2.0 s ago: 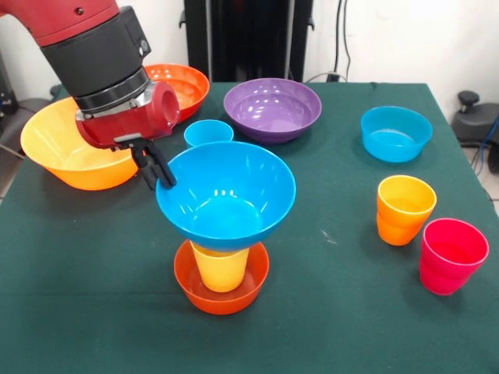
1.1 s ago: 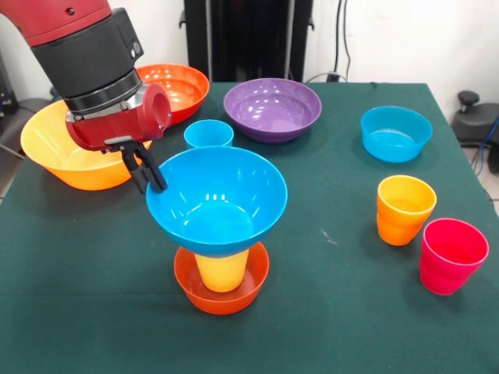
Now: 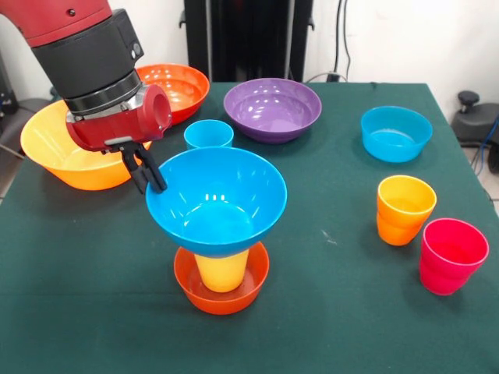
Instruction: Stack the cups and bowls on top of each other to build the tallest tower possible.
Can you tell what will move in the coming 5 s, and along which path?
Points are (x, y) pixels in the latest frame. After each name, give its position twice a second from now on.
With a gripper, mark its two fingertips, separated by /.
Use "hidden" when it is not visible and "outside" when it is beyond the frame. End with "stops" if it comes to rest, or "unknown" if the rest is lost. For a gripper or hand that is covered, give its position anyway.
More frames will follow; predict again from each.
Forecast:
gripper: (158, 193)/(158, 193) (158, 193)/(158, 193) (159, 193)/(159, 193) (161, 193)/(161, 193) (162, 193)/(162, 193) (162, 193)/(162, 193) (166, 192)/(160, 193) (178, 190)/(149, 195) (177, 189)/(148, 194) (169, 179)/(139, 184) (162, 167)/(131, 173)

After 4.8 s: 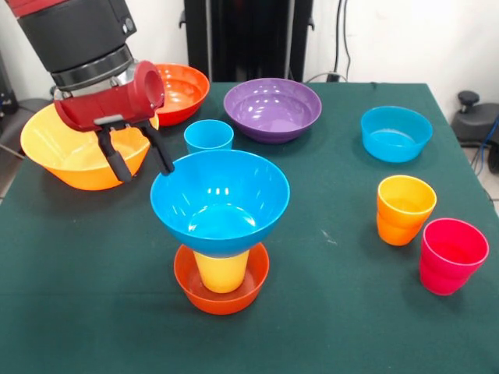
gripper: (166, 174)/(135, 179) (160, 161)/(128, 167) (154, 114)/(120, 120) (135, 83)/(98, 88) (113, 73)/(75, 75) (94, 84)/(61, 82) (65, 86)/(39, 79) (43, 86)/(23, 76) (58, 103)/(39, 93) (67, 122)/(49, 110) (67, 134)/(50, 121)

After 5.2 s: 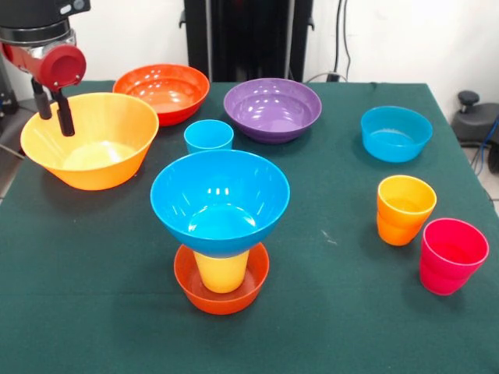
gripper: (67, 135)/(50, 122) (61, 136)/(45, 122) (71, 142)/(59, 127) (78, 157)/(69, 141) (74, 158)/(66, 142) (67, 167)/(62, 151) (67, 178)/(62, 161) (67, 184)/(63, 168) (67, 191)/(63, 174) (66, 195)/(61, 179) (72, 197)/(67, 182)

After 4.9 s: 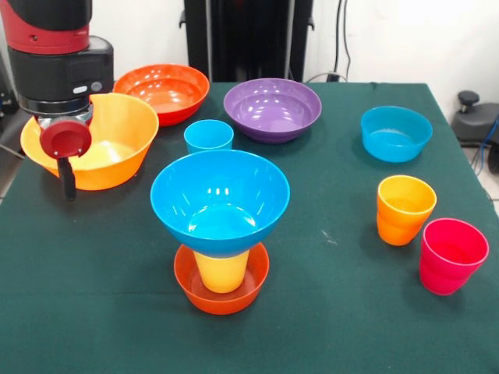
gripper: (72, 197)/(67, 182) (74, 190)/(74, 190) (73, 189)/(73, 189) (61, 177)/(61, 177) (41, 156)/(41, 156) (38, 154)/(38, 154) (44, 160)/(40, 145) (56, 154)/(51, 139) (82, 155)/(77, 140) (88, 166)/(85, 153) (109, 165)/(103, 153)

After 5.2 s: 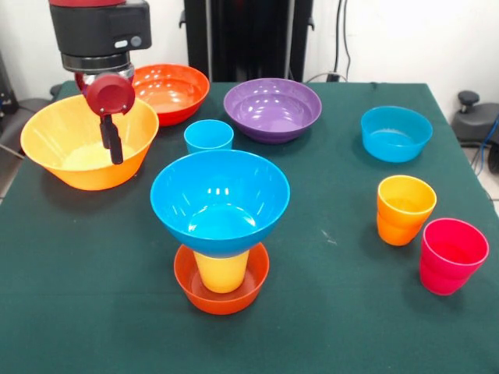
gripper: (115, 163)/(109, 151) (111, 159)/(104, 149) (112, 160)/(105, 149) (119, 161)/(111, 151) (125, 169)/(115, 159) (132, 182)/(122, 172) (141, 184)/(130, 173) (147, 182)/(134, 172) (137, 174)/(125, 163) (126, 165)/(114, 153) (118, 161)/(106, 148)

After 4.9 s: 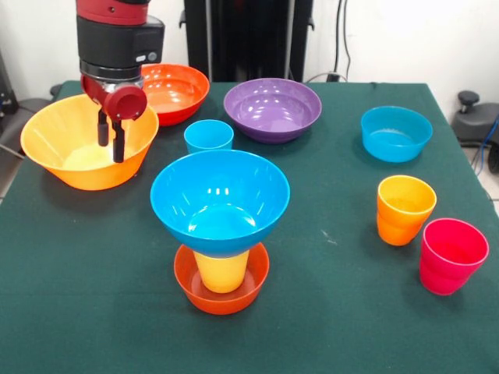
large yellow bowl: (90, 141) (90, 141) (89, 139) (89, 139) (91, 134) (89, 133) (82, 132) (83, 125) (88, 117) (93, 104) (84, 85)
gripper: (118, 161)/(106, 148) (124, 164)/(113, 152) (132, 168)/(121, 156) (143, 174)/(132, 162) (148, 179)/(136, 167) (136, 174)/(129, 167) (126, 167)/(121, 162) (103, 140)/(103, 140) (103, 132)/(103, 132) (110, 122)/(110, 122) (104, 103)/(104, 103)

